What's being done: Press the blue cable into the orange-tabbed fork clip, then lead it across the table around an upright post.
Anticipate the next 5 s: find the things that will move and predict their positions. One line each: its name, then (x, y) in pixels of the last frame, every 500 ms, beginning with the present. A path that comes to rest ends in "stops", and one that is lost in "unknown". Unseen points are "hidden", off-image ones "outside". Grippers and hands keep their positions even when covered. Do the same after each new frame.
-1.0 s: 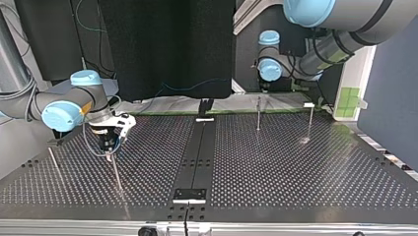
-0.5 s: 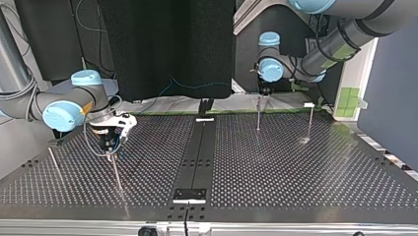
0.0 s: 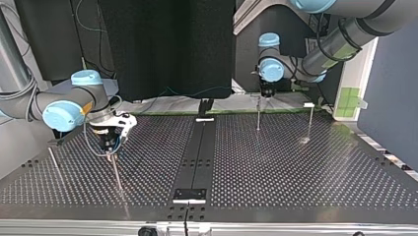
blue cable: (174, 93) (175, 91) (175, 90) (176, 91) (176, 88) (179, 89) (184, 104) (190, 119) (175, 98) (175, 104) (175, 111)
robot's left gripper: (268, 100) (269, 100) (268, 100) (270, 101) (267, 102) (269, 108) (267, 110) (268, 109) (267, 108) (270, 105) (273, 99)

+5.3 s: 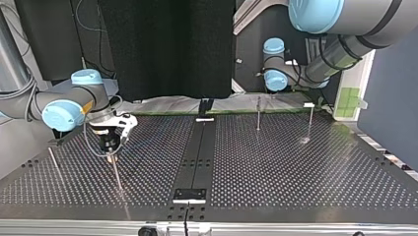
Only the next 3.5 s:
robot's left gripper: (273, 95) (267, 87) (258, 86) (239, 88) stops

